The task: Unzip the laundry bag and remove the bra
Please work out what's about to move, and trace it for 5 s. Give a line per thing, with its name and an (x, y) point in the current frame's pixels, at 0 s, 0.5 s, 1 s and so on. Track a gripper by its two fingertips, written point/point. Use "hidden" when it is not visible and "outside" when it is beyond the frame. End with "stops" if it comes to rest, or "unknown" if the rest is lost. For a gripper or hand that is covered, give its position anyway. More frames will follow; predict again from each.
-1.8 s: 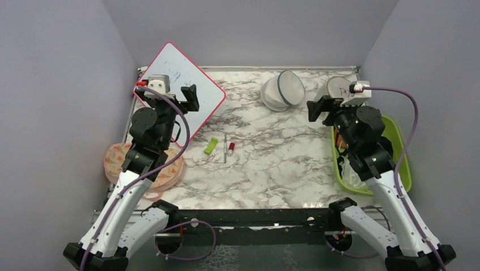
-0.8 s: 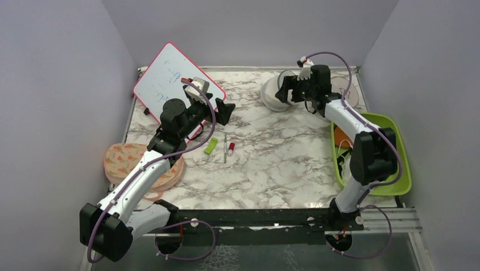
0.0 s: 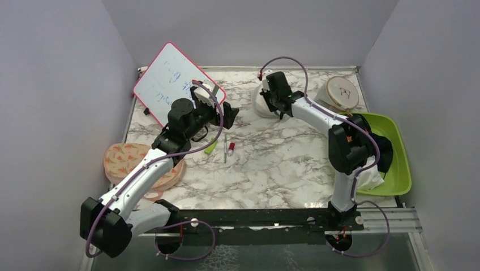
white mesh laundry bag with blue zipper: (270, 100) (262, 135) (258, 142) (258, 142) (260, 143) (264, 144) stops
robot's left gripper: (217, 97)/(239, 109) (220, 98)/(242, 110) (229, 107)/(249, 118) (239, 130)/(257, 135) (250, 137)/(256, 138) (253, 146)/(254, 146) (251, 144)/(252, 145) (242, 131)/(256, 140) (270, 136)/(282, 150) (276, 144)/(280, 150) (272, 143)/(274, 144)
robot's right gripper: (271, 104)/(271, 104) (271, 133)/(275, 132) (268, 132)/(281, 127) (274, 128)/(289, 123) (284, 125)/(297, 124) (278, 130)/(288, 130) (279, 140)/(283, 139) (280, 137)/(281, 137) (280, 135)/(281, 135) (280, 134)/(281, 134) (280, 130)/(285, 130)

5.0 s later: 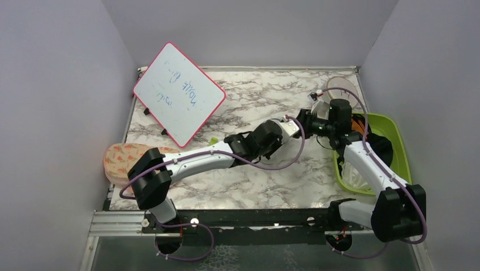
robot's left gripper: (273, 143)/(274, 144) (266, 141)/(267, 143) (269, 146)/(270, 147) (269, 146)/(270, 147) (269, 146)/(270, 147) (269, 144)/(270, 145) (268, 143)/(269, 145) (265, 136)/(274, 147) (273, 134)/(280, 139) (273, 135)/(274, 136) (269, 142)/(269, 143)
robot's right gripper: (280, 131)/(285, 130) (280, 148)/(283, 141) (277, 152)/(278, 143) (274, 149)/(276, 143) (272, 147)/(273, 144) (277, 138)/(278, 137) (285, 126)/(286, 125) (281, 128)/(282, 127) stops

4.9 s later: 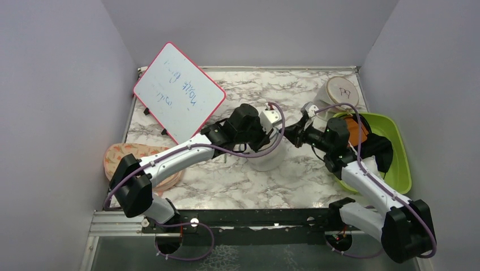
robot's left gripper: (269, 140)/(270, 142) (267, 140)/(268, 141) (262, 137)/(271, 150) (272, 131)/(282, 140) (273, 134)/(277, 137) (276, 140)/(288, 149) (273, 140)/(275, 142) (266, 142)/(268, 143) (265, 144)/(267, 145) (264, 144)/(269, 149) (267, 134)/(283, 150)

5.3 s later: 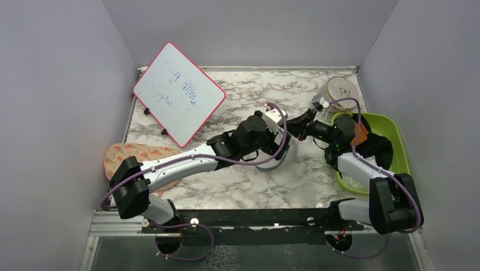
robot's left gripper: (270, 130)/(289, 146) (273, 132)/(291, 142) (278, 138)/(280, 140) (270, 143)/(271, 145) (277, 135)/(277, 137) (282, 126)/(282, 128) (267, 127)/(269, 130) (261, 133)/(272, 148) (265, 124)/(273, 132) (267, 130)/(268, 131) (271, 133)/(272, 135)
robot's right gripper: (280, 124)/(280, 123) (280, 123)/(281, 123) (281, 123)/(281, 123) (276, 125)/(277, 124) (268, 119)/(268, 119) (265, 118)/(265, 117) (274, 117)/(274, 116) (277, 121)/(277, 120) (277, 124)/(277, 124) (277, 122)/(278, 122) (271, 118)/(271, 118)

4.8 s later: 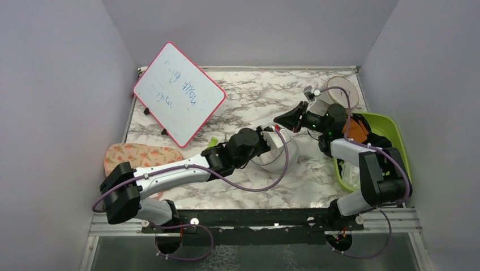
white mesh laundry bag with blue zipper: (275, 149) (279, 146) (274, 144) (267, 142) (260, 142) stops
white bra: hidden (278, 145) (274, 142) (269, 140) stops
robot's left gripper: (270, 132)/(270, 133) (271, 132)/(272, 134) (267, 125)/(268, 126) (254, 119)/(255, 120) (248, 113)/(253, 116) (236, 113)/(250, 122) (234, 114)/(249, 123) (230, 110)/(246, 119) stops
robot's right gripper: (274, 119)/(275, 118) (269, 119)/(269, 119) (272, 112)/(280, 102) (281, 110)/(295, 106) (279, 121)/(291, 118) (263, 134)/(273, 129) (272, 138)/(282, 135) (261, 125)/(269, 121) (261, 131)/(270, 126) (263, 134)/(269, 130) (264, 132)/(265, 132)

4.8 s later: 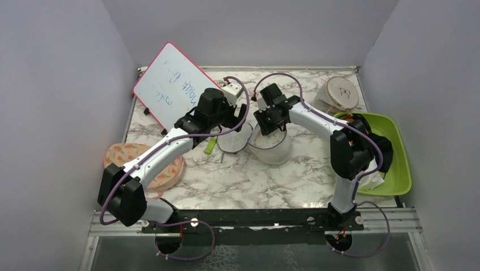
white bra: (269, 138) (267, 141) (265, 145) (263, 146) (264, 120) (291, 112) (344, 119) (349, 129) (348, 144) (348, 149) (348, 149)
robot's right gripper: (263, 134)/(267, 131) (264, 132)/(265, 132) (264, 133)/(264, 132) (260, 135)/(260, 135) (266, 108)/(267, 107) (298, 95)/(299, 94) (355, 105)/(356, 105) (363, 121)/(364, 121) (361, 137)/(364, 139) (353, 118)/(372, 133) (315, 105)/(336, 109)

